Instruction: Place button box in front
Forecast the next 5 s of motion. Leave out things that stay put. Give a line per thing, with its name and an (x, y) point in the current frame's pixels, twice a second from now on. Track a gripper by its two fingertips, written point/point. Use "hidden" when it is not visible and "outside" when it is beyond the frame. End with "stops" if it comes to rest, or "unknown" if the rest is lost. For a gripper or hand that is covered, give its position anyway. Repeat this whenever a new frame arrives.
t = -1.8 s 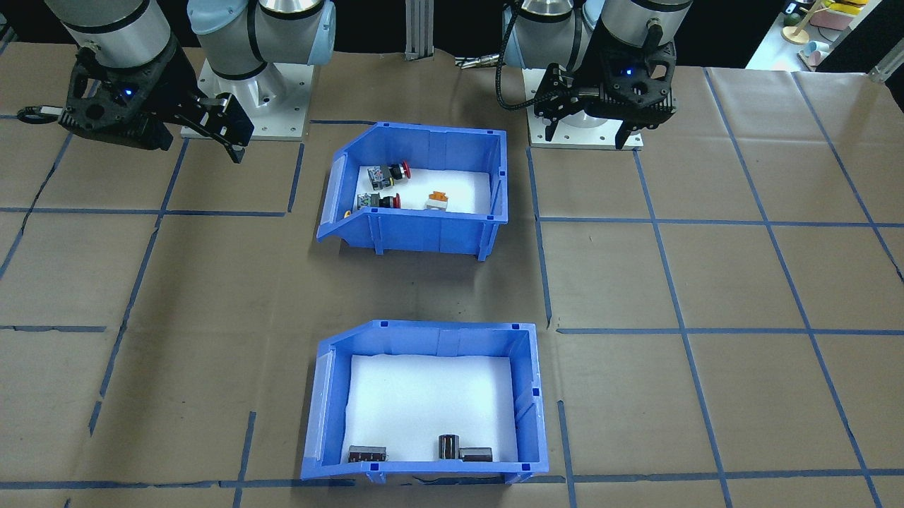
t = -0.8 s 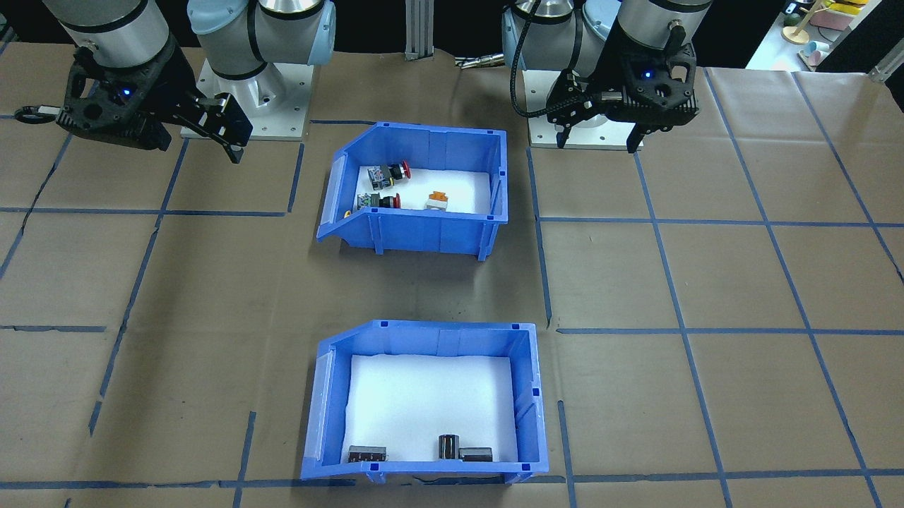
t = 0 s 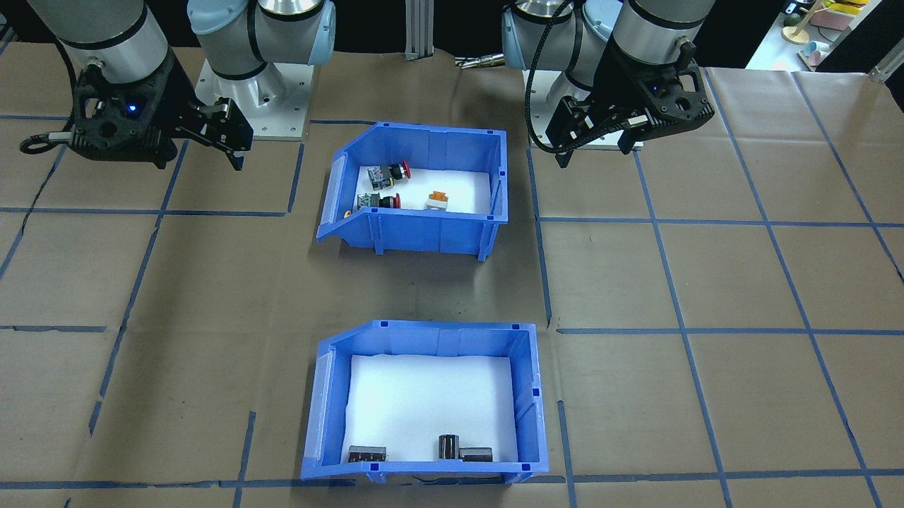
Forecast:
blue bin with push buttons: (418, 190) (418, 190) (418, 190) (418, 190) (418, 190) (418, 190) (418, 190) (418, 190) (420, 184) (423, 194) (426, 262)
blue bin with black cylinders: (427, 402) (427, 402) (427, 402) (427, 402) (427, 402) (427, 402) (427, 402) (427, 402) (356, 415) (278, 415) (196, 367)
left gripper: (239, 169)/(162, 167) (269, 230)/(213, 225) (300, 292)/(263, 283) (330, 353)/(313, 342) (384, 368)/(374, 356) (440, 376)/(436, 364) (462, 374)/(460, 364) (462, 365)/(460, 359) (388, 371)/(388, 364) (302, 366)/(302, 357) (192, 315)/(193, 307)
right gripper: (562, 167)/(626, 152) (526, 157)/(570, 145) (490, 148)/(514, 137) (453, 139)/(458, 129) (446, 133)/(449, 123) (443, 128)/(445, 118) (441, 131)/(442, 123) (439, 140)/(439, 135) (427, 143)/(428, 137) (418, 158)/(419, 152) (425, 220)/(426, 214)

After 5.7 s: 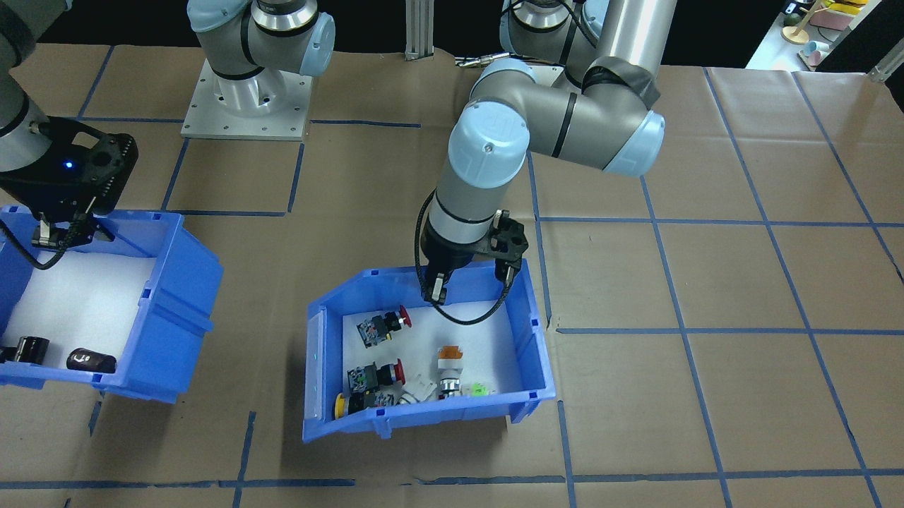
blue bin with push buttons: (429, 351) (415, 371) (400, 390) (386, 410) stops
blue bin with black cylinders: (88, 303) (97, 299) (107, 294) (116, 290) (144, 264) (174, 236) (204, 208) (255, 206) (314, 211) (335, 214) (346, 217)
left gripper: (47, 248)/(48, 241) (58, 246)/(60, 239) (70, 243)/(72, 236) (82, 240)/(83, 233) (120, 215)/(121, 208) (161, 187)/(162, 181) (202, 159)/(203, 153) (265, 158)/(265, 152) (333, 165)/(333, 159) (352, 169)/(352, 162) (358, 171)/(359, 164)
right gripper: (434, 303)/(434, 296) (420, 324)/(420, 317) (406, 345)/(406, 338) (392, 366)/(393, 359) (411, 333)/(408, 324) (434, 292)/(427, 282) (458, 252)/(446, 240) (513, 194)/(536, 185) (577, 131)/(647, 127) (589, 122)/(669, 121) (587, 129)/(666, 131)

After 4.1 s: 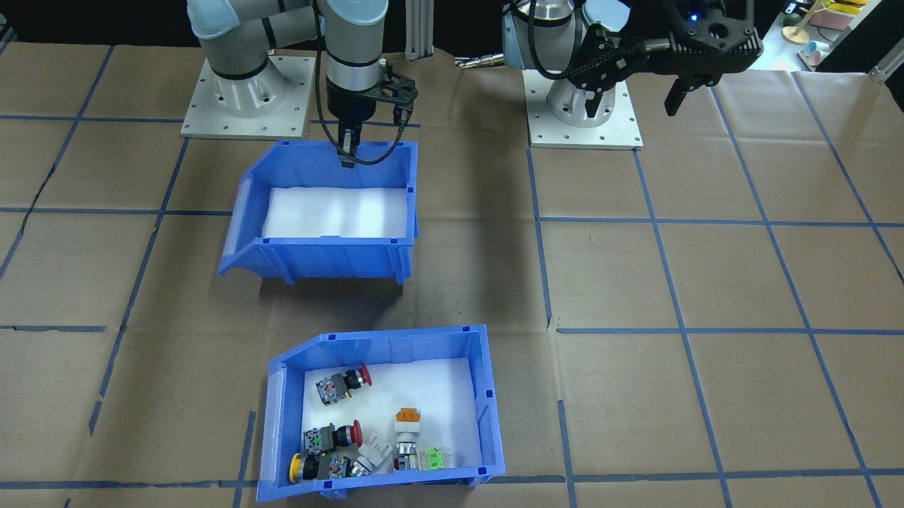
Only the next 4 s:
blue bin with black cylinders: (326, 212) (337, 215) (348, 218) (359, 221) stops
left gripper: (347, 167)/(347, 161) (353, 169)/(354, 163) (359, 172)/(360, 165) (365, 175)/(366, 166) (295, 168)/(323, 147) (221, 163)/(278, 135) (176, 177)/(255, 170) (175, 182)/(252, 180) (173, 187)/(249, 190)
right gripper: (590, 117)/(671, 114) (589, 124)/(668, 123) (587, 131)/(665, 132) (585, 138)/(663, 142) stops

